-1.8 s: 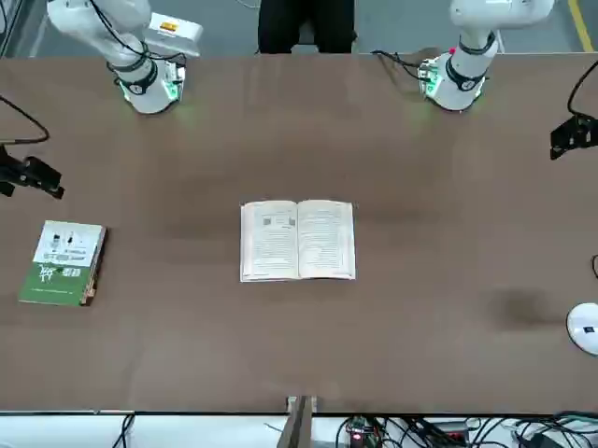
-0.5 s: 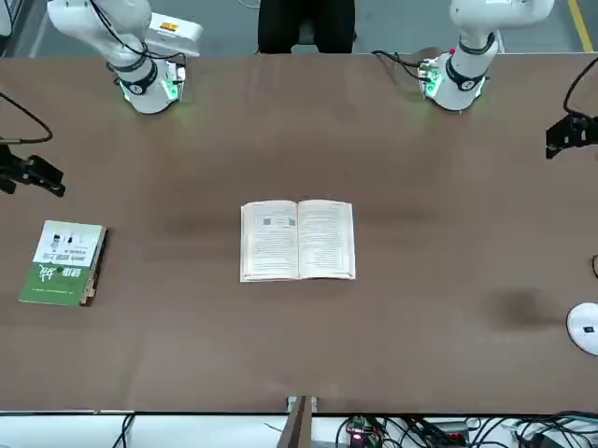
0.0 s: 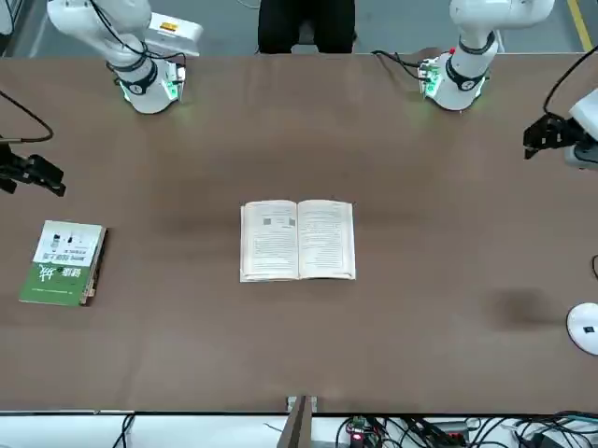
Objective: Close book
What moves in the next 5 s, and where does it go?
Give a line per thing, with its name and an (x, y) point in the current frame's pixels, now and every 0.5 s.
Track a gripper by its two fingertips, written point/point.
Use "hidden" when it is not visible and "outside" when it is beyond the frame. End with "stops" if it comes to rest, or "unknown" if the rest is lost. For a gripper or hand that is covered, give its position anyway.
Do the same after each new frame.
left gripper: (62, 195)/(13, 192) (62, 195)/(12, 192) (60, 195)/(10, 193) (55, 196)/(15, 195) (50, 198)/(21, 196) (41, 198)/(30, 197) (39, 198)/(30, 198) (50, 203)/(42, 201) (89, 213)/(85, 214) (140, 219)/(139, 223) (175, 219)/(174, 223)
right gripper: (526, 158)/(579, 162) (491, 158)/(540, 168) (450, 169)/(488, 181) (421, 180)/(453, 194) (392, 191)/(418, 207) (355, 205)/(377, 223) (339, 215)/(358, 234) (326, 224)/(344, 243) (315, 228)/(332, 247) (307, 231)/(324, 251) (309, 237)/(325, 256)

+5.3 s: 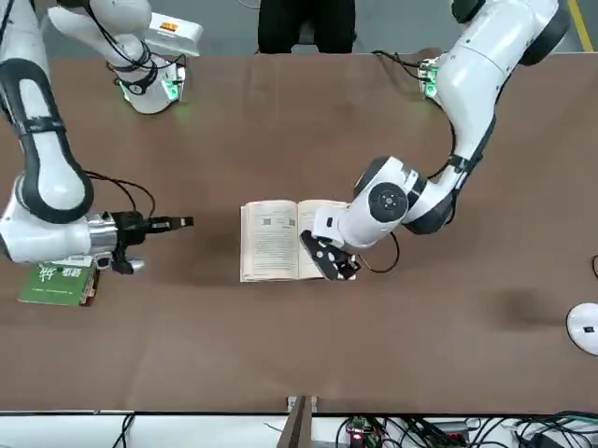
left gripper: (193, 220)/(192, 223) (218, 225)/(217, 229) (232, 233)/(231, 237) (238, 236)/(237, 238) (250, 238)/(249, 241) stops
right gripper: (310, 240)/(326, 259) (312, 243)/(327, 262) (311, 247)/(326, 265) (311, 250)/(326, 267) (310, 251)/(325, 268) stops

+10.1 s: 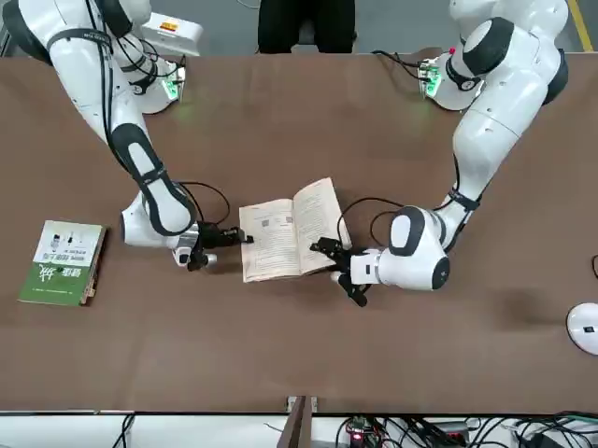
white paperback book: (293, 233) (291, 233) (287, 234) (282, 234) (287, 234) (286, 235) (283, 235) (280, 234) (276, 235) (271, 237) (270, 239)
right gripper: (310, 247)/(328, 267) (312, 246)/(331, 266) (311, 244)/(332, 265) (308, 241)/(331, 262) (304, 238)/(327, 261) (299, 235)/(322, 259) (292, 231)/(315, 257) (286, 229)/(308, 254) (281, 227)/(301, 251) stops

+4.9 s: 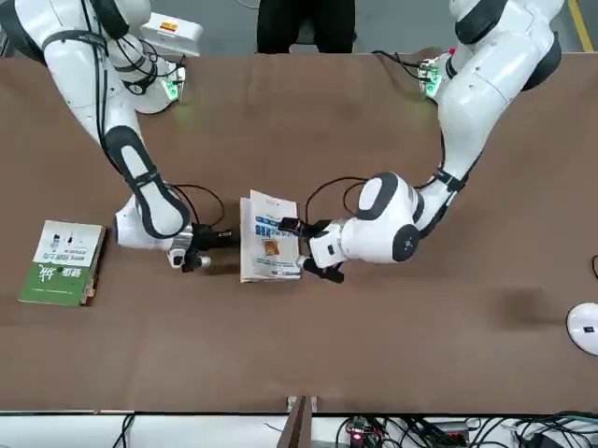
left gripper: (248, 240)/(247, 243) (240, 241)/(239, 244) (233, 242)/(232, 245) (213, 242)/(212, 245) (198, 243)/(197, 247) (175, 248)/(172, 251) (150, 255)/(139, 261) (133, 261)/(112, 273) (116, 267)/(82, 280) (105, 258)/(65, 270) (78, 231)/(34, 239)
right gripper: (278, 225)/(297, 248) (286, 226)/(304, 248) (294, 227)/(312, 248) (305, 226)/(326, 245) (322, 228)/(349, 245) (358, 234)/(392, 250) (406, 244)/(448, 257) (437, 249)/(483, 260) (466, 248)/(516, 257) (485, 236)/(538, 244) (486, 222)/(540, 227)

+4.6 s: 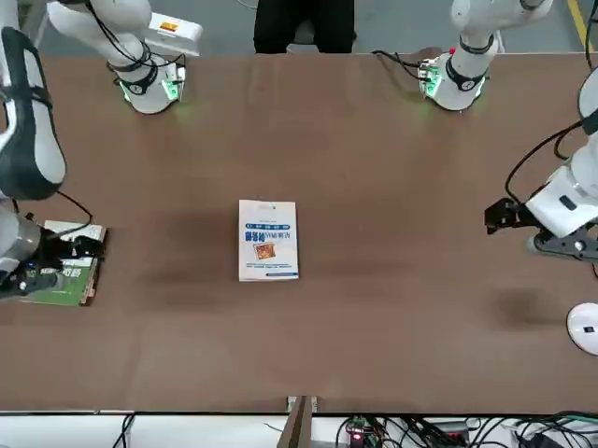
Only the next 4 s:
left gripper: (103, 256)/(62, 267) (72, 225)/(27, 232) (63, 202)/(16, 207) (60, 191)/(12, 193) (60, 192)/(10, 193) (59, 193)/(9, 192) (56, 194)/(7, 193) (48, 195)/(3, 194) (43, 196)/(0, 195)
right gripper: (489, 233)/(542, 241) (486, 219)/(540, 224) (503, 215)/(558, 218) (520, 212)/(575, 214) (528, 204)/(583, 206) (536, 197)/(591, 199) (541, 190)/(596, 192) (540, 183)/(595, 186) (540, 179)/(595, 182)

